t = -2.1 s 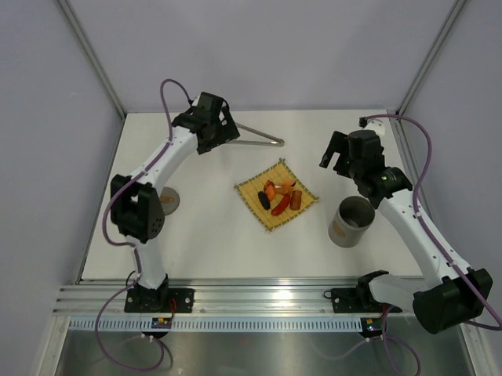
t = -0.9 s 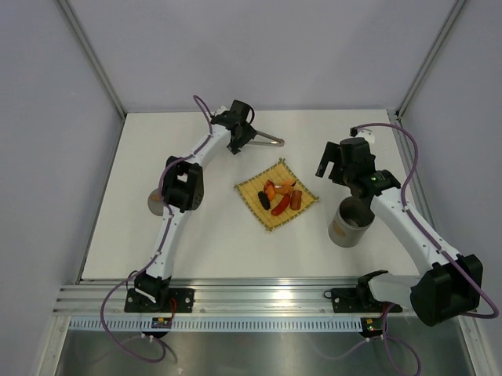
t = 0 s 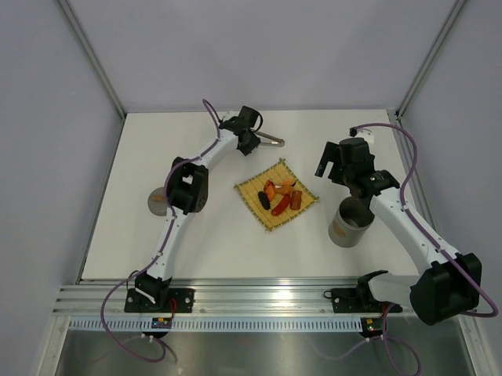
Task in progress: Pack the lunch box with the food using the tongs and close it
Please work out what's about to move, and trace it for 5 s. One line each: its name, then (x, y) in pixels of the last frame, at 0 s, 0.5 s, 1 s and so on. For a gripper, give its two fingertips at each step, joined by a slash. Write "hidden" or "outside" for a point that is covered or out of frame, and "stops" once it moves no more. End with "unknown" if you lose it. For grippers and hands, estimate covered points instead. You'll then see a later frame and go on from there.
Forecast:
metal tongs: (252, 136) (252, 136) (252, 136) (252, 137) (254, 139) (265, 139) (276, 135) (286, 135) (304, 139) (324, 149) (330, 153)
left gripper: (246, 156)/(260, 141) (242, 153)/(264, 132) (240, 149)/(259, 129) (240, 152)/(256, 135) (243, 153)/(256, 139) (251, 152)/(263, 141) (261, 149)/(272, 139) (271, 150)/(282, 139) (283, 156)/(298, 141) (284, 160)/(306, 140) (256, 121)/(270, 110)
right gripper: (316, 175)/(333, 183) (316, 177)/(333, 183) (315, 177)/(331, 183) (314, 178)/(330, 183) (313, 178)/(329, 183) (313, 178)/(329, 183) (314, 177)/(331, 183) (315, 177)/(331, 184) (315, 178)/(331, 184) (317, 174)/(334, 180) (326, 146)/(344, 152)

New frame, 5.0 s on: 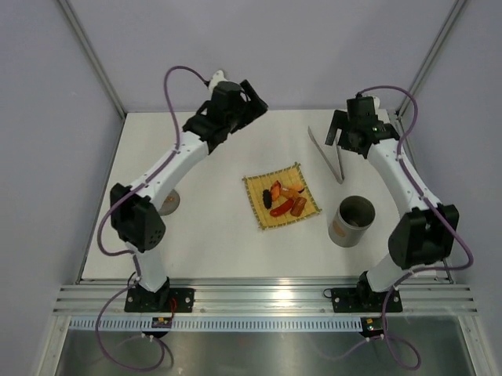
metal tongs: (330, 154) (330, 154) (330, 154) (327, 141) (313, 149) (302, 184) (307, 202) (303, 200) (301, 199) stops
left gripper: (253, 118)/(267, 107) (217, 171)/(232, 162) (207, 196)/(222, 189) (206, 199)/(221, 192) (204, 201)/(219, 194) (203, 203)/(218, 198) (205, 204)/(220, 200) (205, 204)/(220, 200) (204, 204)/(219, 201) stops
right gripper: (326, 144)/(344, 150) (323, 153)/(347, 154) (323, 162)/(341, 162) (323, 152)/(334, 152) (311, 163)/(320, 163) (300, 200)/(309, 199) (304, 211)/(315, 210) (300, 206)/(311, 202) (298, 205)/(308, 199) stops

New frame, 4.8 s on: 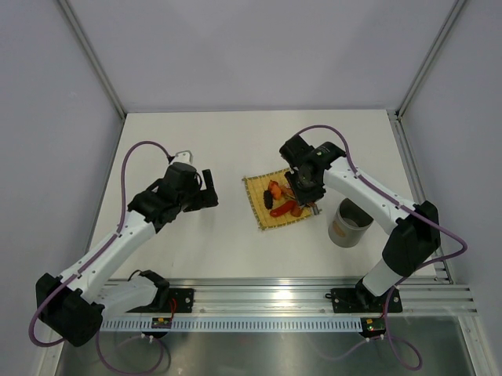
metal tongs: (300, 200) (299, 191) (338, 170) (352, 191) (351, 197) (353, 199) (365, 184) (366, 181) (371, 180) (367, 193) (365, 200)
grey cylindrical lunch box: (351, 222) (351, 222) (351, 222) (351, 222) (351, 222) (351, 222) (351, 222) (354, 221) (368, 207) stops
orange fried chicken piece: (286, 191) (286, 178) (326, 137) (349, 159) (347, 167) (349, 168) (366, 149) (369, 146) (373, 143) (372, 162) (371, 169)
left gripper: (203, 208)/(218, 204) (202, 208)/(217, 204) (202, 208)/(217, 204) (206, 208)/(221, 204) (252, 222)/(267, 218) (289, 239)/(307, 240) (322, 240)/(340, 244) (346, 240)/(362, 241) (353, 212)/(368, 210) (325, 213)/(342, 212) (304, 201)/(322, 199)
right gripper: (299, 205)/(307, 200) (300, 196)/(308, 192) (338, 186)/(347, 182) (350, 207)/(360, 205) (348, 211)/(358, 209) (350, 213)/(360, 211) (358, 200)/(369, 200) (359, 198)/(370, 198) (364, 200)/(375, 200) (358, 209)/(370, 211) (356, 214)/(368, 217)

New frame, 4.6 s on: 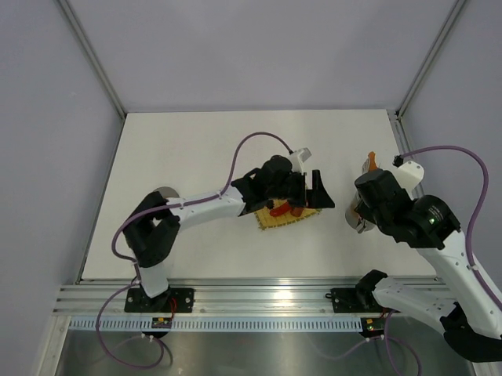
metal tongs: (366, 194) (364, 202) (362, 209) (360, 210) (360, 210) (363, 210) (365, 209) (365, 217) (364, 218) (364, 220) (359, 223)
orange fried chicken piece: (372, 163) (371, 171) (370, 178) (373, 178) (374, 177) (372, 178) (376, 177) (375, 186) hidden hidden hidden
left gripper: (317, 208)/(335, 206) (301, 200)/(319, 197) (284, 192)/(302, 189) stops
right gripper: (358, 209)/(369, 211) (356, 216)/(367, 219) (354, 222)/(366, 226) (351, 223)/(362, 227) (350, 223)/(361, 227) (354, 223)/(365, 227) (357, 222)/(368, 226) (355, 228)/(366, 232) (354, 227)/(367, 229) (356, 227)/(369, 229) (353, 230)/(365, 231)

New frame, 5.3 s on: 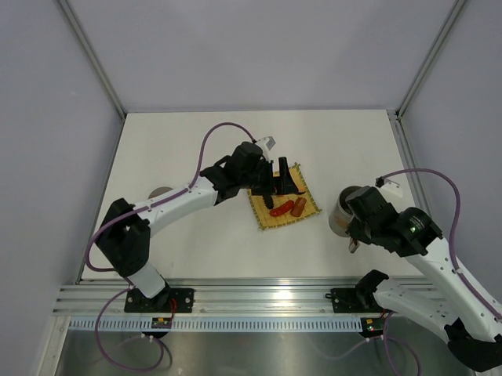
metal tongs: (354, 224) (338, 210) (332, 204) (330, 206) (328, 208) (326, 209) (323, 211) (321, 213) (319, 215) (317, 217) (315, 219)
grey cylindrical lunch box: (351, 211) (335, 196) (331, 190) stops
left gripper: (282, 194)/(299, 192) (269, 186)/(286, 181) (263, 187)/(280, 181) (257, 186)/(274, 179) (252, 185)/(269, 178) (246, 184)/(263, 176) (240, 183)/(257, 175) (235, 182)/(251, 173) (229, 181)/(246, 172) (224, 179)/(240, 170) (218, 178)/(234, 168)
right gripper: (348, 231)/(360, 232) (332, 219)/(344, 219) (325, 212)/(338, 212) (323, 214)/(336, 214) (321, 216)/(334, 215) (320, 217)/(333, 217) (318, 219)/(331, 218) (316, 221)/(329, 220) (314, 223)/(327, 221) (312, 225)/(325, 223) (310, 227)/(324, 224)

